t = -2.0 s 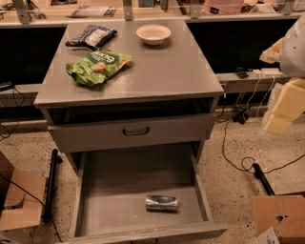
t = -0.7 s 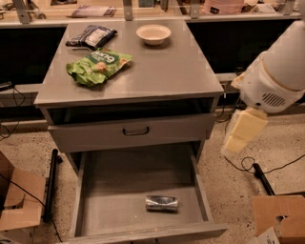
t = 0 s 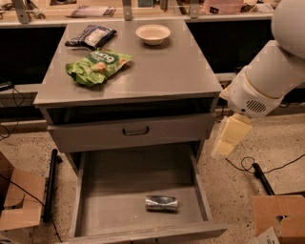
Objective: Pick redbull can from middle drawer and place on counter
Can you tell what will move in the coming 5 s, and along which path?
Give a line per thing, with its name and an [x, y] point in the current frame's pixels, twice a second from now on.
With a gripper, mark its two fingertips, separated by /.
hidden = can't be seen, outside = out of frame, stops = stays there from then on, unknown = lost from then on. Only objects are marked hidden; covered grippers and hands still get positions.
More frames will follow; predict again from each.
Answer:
robot gripper: [217, 157]/[216, 141] [200, 170]/[200, 155] [186, 185]/[187, 170] [177, 195]/[180, 180] [174, 201]/[176, 186] [166, 205]/[168, 191] [160, 212]/[163, 197] [157, 215]/[160, 200] [155, 214]/[159, 200] [155, 212]/[159, 198] [157, 209]/[161, 200]

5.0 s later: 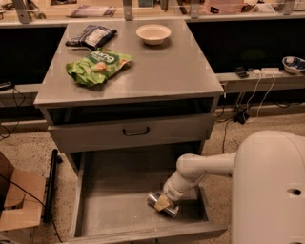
silver Red Bull can: [163, 204] [162, 210] [170, 196] [183, 171] [196, 147] [197, 128] [198, 109] [185, 87] [168, 76] [152, 66] [146, 65]
robot gripper: [157, 209]/[161, 200] [155, 214]/[160, 204] [163, 201]/[168, 188] [176, 178]/[180, 162] [189, 155]/[193, 136] [190, 138]/[193, 117] [192, 120]/[194, 98] [177, 97]/[178, 76] [162, 86]/[162, 66] [147, 75]/[145, 55] [142, 74]/[139, 54]

